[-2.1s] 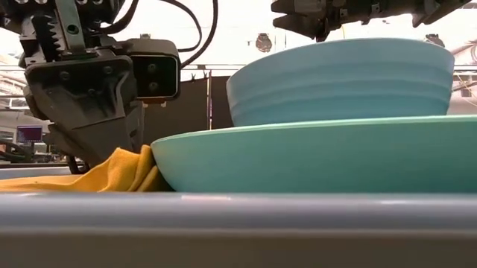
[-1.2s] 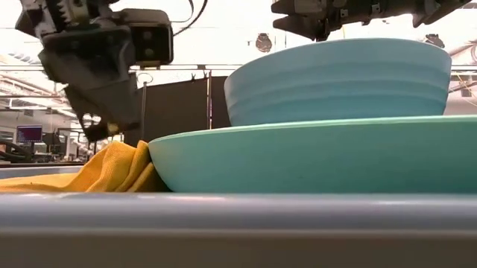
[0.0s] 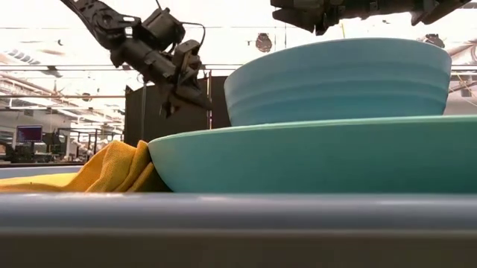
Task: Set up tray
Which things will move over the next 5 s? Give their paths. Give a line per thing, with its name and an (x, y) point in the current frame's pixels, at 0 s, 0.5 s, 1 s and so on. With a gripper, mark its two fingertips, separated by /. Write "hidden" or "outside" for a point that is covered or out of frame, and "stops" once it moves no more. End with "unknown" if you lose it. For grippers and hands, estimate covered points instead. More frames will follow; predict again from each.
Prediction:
robot's left gripper: (211, 106)/(212, 105) (212, 100)/(212, 99) (192, 52)/(192, 51) (165, 22)/(165, 22) (157, 32)/(155, 30) (159, 40)/(157, 38) (160, 41)/(159, 39) (161, 48)/(159, 46) stops
robot's right gripper: (267, 2)/(270, 15) (266, 27)/(273, 37) (270, 60)/(281, 68) (274, 82)/(283, 87) (251, 84)/(260, 97) (280, 106)/(290, 112) (292, 135)/(303, 137) (303, 147)/(313, 147) (302, 157)/(315, 156) (300, 160)/(313, 161) (300, 167)/(314, 168)

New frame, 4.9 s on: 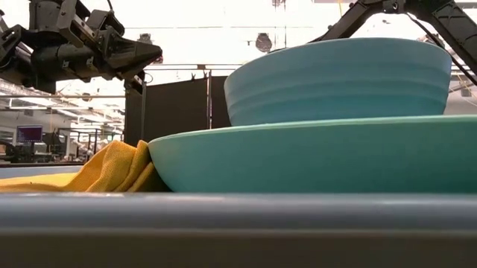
orange fork: hidden hidden hidden hidden hidden hidden hidden (207, 72) (194, 40) (199, 16) (201, 0)
robot's left gripper: (161, 51)/(159, 49) (161, 52)/(159, 51) (161, 54)/(159, 52) (161, 56)/(159, 54) (161, 57)/(159, 55) (162, 61)/(161, 59) (165, 67)/(164, 65) (167, 79)/(165, 68) (160, 77)/(161, 72) (160, 43)/(161, 40) (173, 22)/(176, 20)
robot's right gripper: (301, 167)/(314, 168) (301, 175)/(314, 176) (303, 175)/(310, 176) (306, 176)/(307, 176) (298, 158)/(298, 158) (288, 143)/(288, 143) (239, 110)/(239, 111) (201, 62)/(201, 62) (194, 35)/(194, 35) (209, 1)/(209, 1) outside

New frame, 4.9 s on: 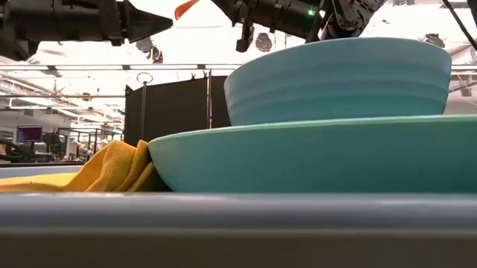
robot's left gripper: (169, 23)/(172, 21) (181, 31)/(187, 29) (174, 17)/(180, 16) (176, 17)/(183, 16) (176, 19)/(182, 17) (179, 21)/(183, 20) (180, 23)/(180, 23) (173, 14)/(173, 14) outside outside outside
robot's right gripper: outside outside outside outside outside outside outside outside outside (198, 0)/(202, 1) (244, 3)/(249, 1)

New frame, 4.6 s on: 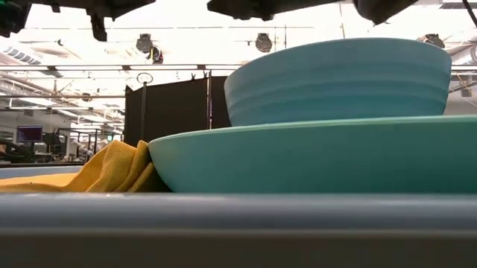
orange fork: hidden hidden hidden hidden hidden hidden hidden hidden (168, 15) (160, 21) (152, 22)
robot's left gripper: outside outside outside outside outside outside outside outside (130, 14)/(131, 13) (120, 28)/(120, 26) (99, 36)/(99, 34)
robot's right gripper: (207, 9)/(212, 9) outside outside (372, 34)/(369, 40) (394, 24)/(386, 31) (395, 55)/(387, 60) (394, 48)/(387, 54) stops

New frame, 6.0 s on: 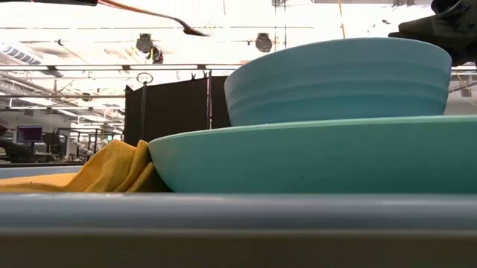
orange fork: (143, 12) (147, 63) (130, 99) (134, 63) (133, 67) (99, 92) (69, 114) (56, 125) (51, 131) (47, 136) hidden
yellow cloth napkin: (93, 172) (93, 172) (61, 173) stops
light blue bowl: (338, 86) (338, 86) (312, 78) stops
teal plate: (328, 158) (328, 158) (303, 156) stops
blue-grey tray: (238, 217) (238, 217) (233, 226) stops
robot's left gripper: outside (107, 51)/(107, 49) (91, 72)/(92, 71) (100, 33)/(101, 31) (84, 27)/(85, 26) (60, 51)/(60, 50) (19, 90)/(22, 87) outside/(11, 97) outside/(2, 100) outside outside

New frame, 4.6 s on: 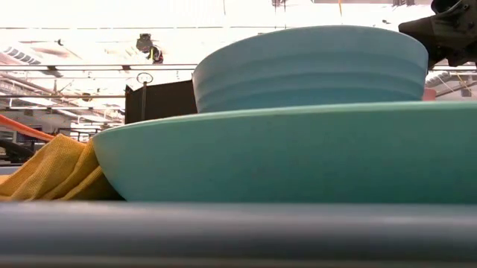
robot's left gripper: outside outside/(10, 46) (90, 45)/outside (142, 10)/outside (143, 60)/(134, 33) (171, 94)/(163, 74) (164, 137)/(151, 121) (172, 152)/(157, 139) (177, 153)/(163, 141) (173, 173)/(157, 161) (174, 165)/(161, 155)

